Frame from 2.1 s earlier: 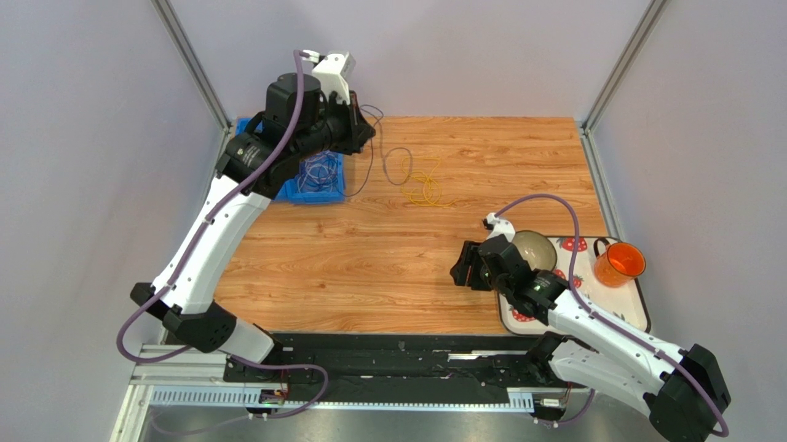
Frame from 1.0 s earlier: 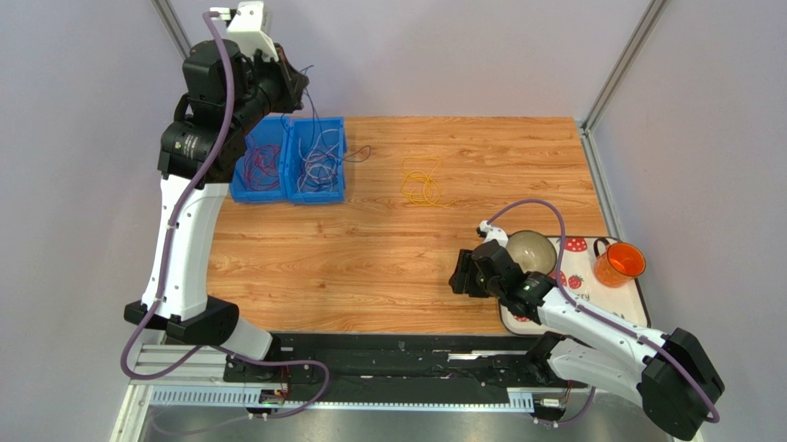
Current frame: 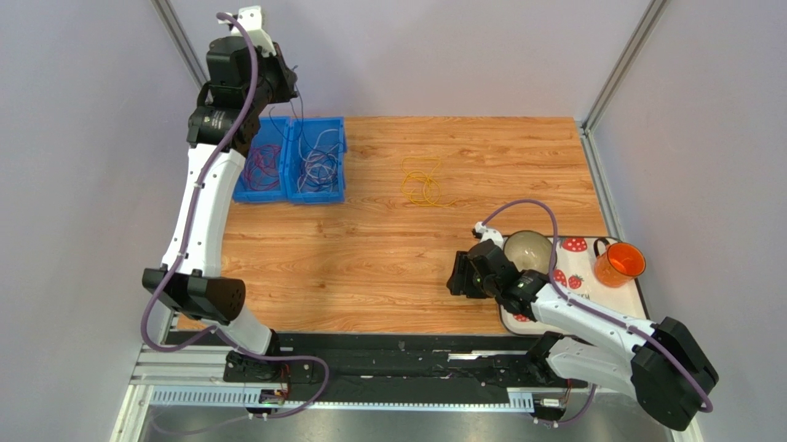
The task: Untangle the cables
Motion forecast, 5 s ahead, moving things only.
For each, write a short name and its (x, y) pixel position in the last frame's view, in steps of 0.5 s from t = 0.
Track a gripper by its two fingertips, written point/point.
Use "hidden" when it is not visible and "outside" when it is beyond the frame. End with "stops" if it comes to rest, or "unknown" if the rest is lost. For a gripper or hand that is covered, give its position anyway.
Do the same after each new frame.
dark blue cable: (301, 135) (315, 148) (315, 151) (318, 166) stops
robot's left gripper: (293, 75)/(293, 75) (315, 97)/(315, 97) (317, 94)/(317, 94) (310, 101)/(325, 99) (356, 115)/(369, 116) (396, 153)/(406, 155) (416, 169)/(425, 171) (420, 180)/(435, 181) (425, 187)/(439, 187) (433, 189)/(433, 189) (420, 191)/(434, 191)

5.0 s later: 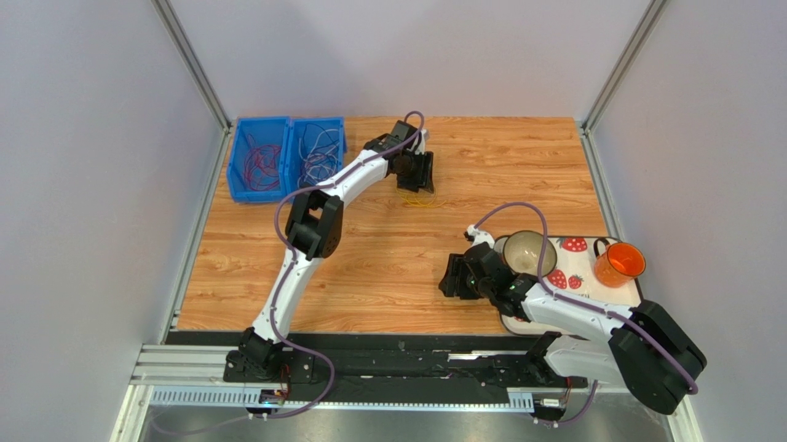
yellow cable: (423, 185) (423, 185) (423, 185) (423, 185) (423, 185) (423, 185) (416, 179) (388, 202) (379, 249) (388, 253) (389, 253)
robot's left gripper: (420, 191)/(434, 191) (414, 185)/(428, 186) (415, 181)/(430, 182) (418, 186)/(426, 186) (417, 190)/(426, 190) (423, 189)/(423, 189) (419, 106)/(419, 106) (370, 200)/(370, 200) (369, 241)/(369, 241) (337, 235)/(367, 236) (344, 242)/(368, 244)
robot's right gripper: (440, 286)/(456, 286) (437, 284)/(453, 285) (436, 284)/(453, 284) (436, 284)/(452, 284) (436, 284)/(452, 284) (436, 284)/(452, 284) (436, 284)/(452, 284) (445, 267)/(463, 267) (438, 259)/(457, 260) (444, 280)/(462, 281) (439, 283)/(456, 283)

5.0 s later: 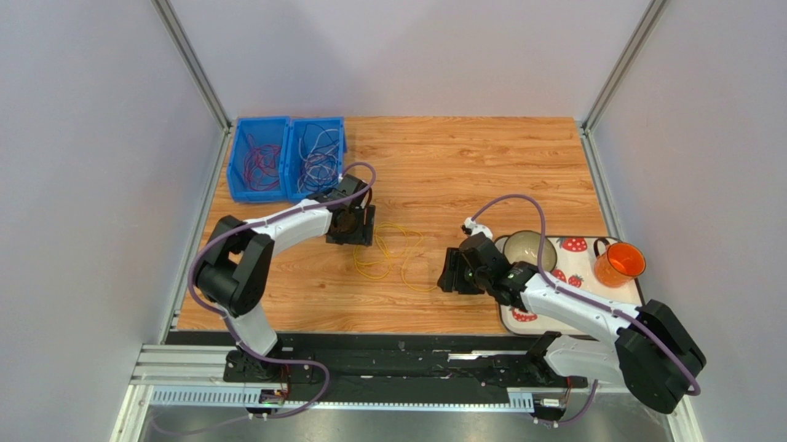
yellow cable: (389, 253) (389, 253) (395, 246) (395, 234) (386, 218) (395, 247) (406, 262) (407, 259) stops
robot's left gripper: (344, 242)/(368, 244) (356, 238)/(371, 240) (367, 235)/(367, 235) (365, 212)/(365, 212) (361, 185)/(361, 185) (389, 226)/(389, 226) (403, 239)/(403, 239) (392, 225)/(409, 232) (413, 248)/(434, 253) (413, 260)/(435, 262) (428, 256)/(434, 256)
robot's right gripper: (439, 283)/(456, 284) (436, 286)/(454, 287) (438, 289)/(455, 289) (437, 288)/(454, 288) (437, 289)/(454, 289) (440, 291)/(457, 292) (441, 294)/(458, 295) (439, 291)/(455, 292) (455, 292)/(471, 294) (460, 299)/(476, 301) (459, 299)/(476, 302)

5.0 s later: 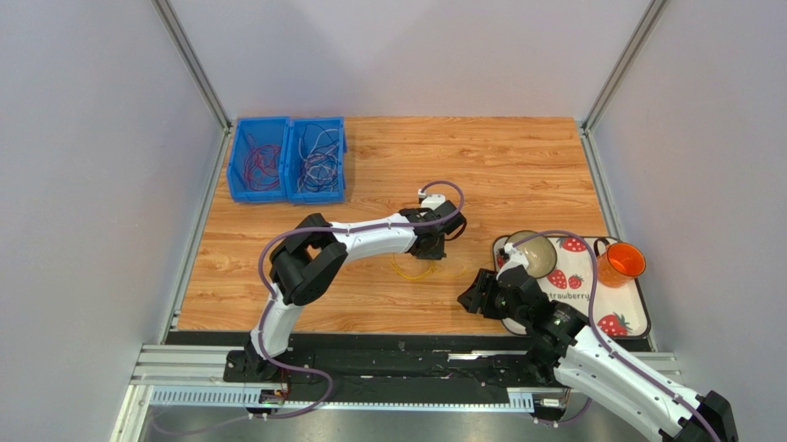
yellow cable: (413, 259) (416, 255) (389, 232) (318, 183) (277, 160) (255, 160) (248, 150) (248, 141) (256, 166) (256, 168) (258, 177)
robot's left gripper: (430, 256)/(434, 256) (429, 256)/(429, 256) (383, 206)/(383, 206) (313, 153)/(313, 153) (255, 95)/(255, 95) (228, 65)/(228, 65) (218, 38)/(218, 38) (225, 32)/(225, 32) (239, 95)/(239, 95) (246, 104)/(246, 104) (240, 120)/(257, 109)
robot's right gripper: (459, 299)/(476, 302) (459, 300)/(475, 302) (454, 300)/(470, 303) (445, 297)/(461, 299) (441, 293)/(456, 295) (436, 290)/(451, 292) stops

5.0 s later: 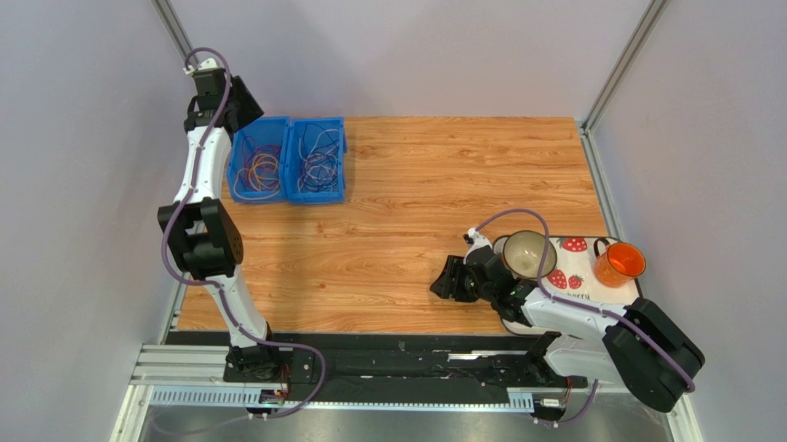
robot's left gripper: (240, 120)/(257, 109) (236, 175)/(249, 162) (234, 202)/(242, 187) (242, 202)/(248, 188) (247, 193)/(247, 193) (247, 171)/(247, 171) (255, 150)/(258, 147) (244, 158)/(257, 142) (258, 161)/(290, 149) (276, 211)/(311, 212) (249, 219)/(284, 214)
robot's right gripper: (431, 288)/(445, 289) (431, 288)/(445, 289) (431, 288)/(445, 289) (431, 288)/(445, 289) (431, 288)/(445, 289) (430, 288)/(445, 289) (430, 288)/(444, 289) (430, 288)/(444, 289) (431, 290)/(446, 290) (413, 242)/(444, 239) (430, 221)/(466, 216)

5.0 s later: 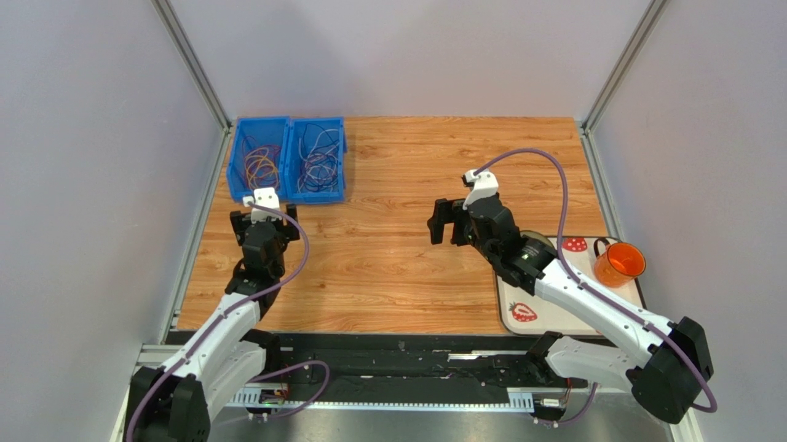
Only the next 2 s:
robot's left gripper: (249, 219)/(284, 214) (259, 211)/(291, 210) (260, 205)/(293, 204) stops
robot's right gripper: (430, 221)/(466, 216) (454, 219)/(489, 214) (507, 210)/(547, 216) (524, 221)/(561, 229) (512, 222)/(547, 225)

